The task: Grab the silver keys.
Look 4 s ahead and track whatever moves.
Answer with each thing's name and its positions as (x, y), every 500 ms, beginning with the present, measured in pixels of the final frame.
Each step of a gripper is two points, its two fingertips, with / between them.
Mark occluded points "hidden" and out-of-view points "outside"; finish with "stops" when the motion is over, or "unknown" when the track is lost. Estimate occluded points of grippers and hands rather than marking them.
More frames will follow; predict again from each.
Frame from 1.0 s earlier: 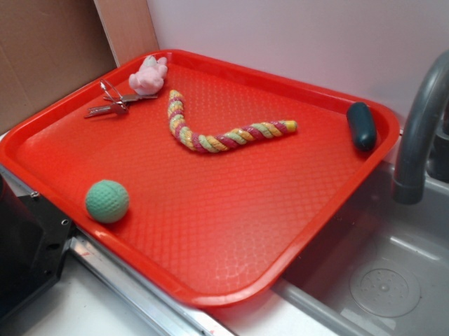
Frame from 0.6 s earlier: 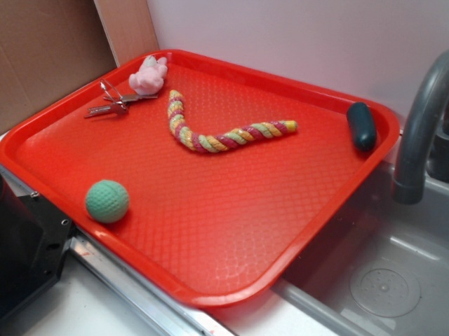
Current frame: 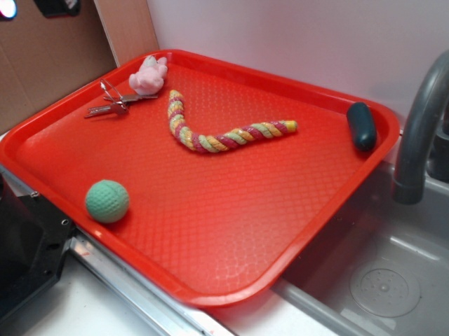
robot's right gripper: (16, 17)/(68, 14) (20, 22)/(72, 14) (36, 32)/(87, 24) (88, 78)/(137, 68) (103, 101)/(150, 94) (102, 101)/(148, 96) (93, 99)/(137, 95) (105, 98)/(129, 96) (105, 89)/(118, 88)

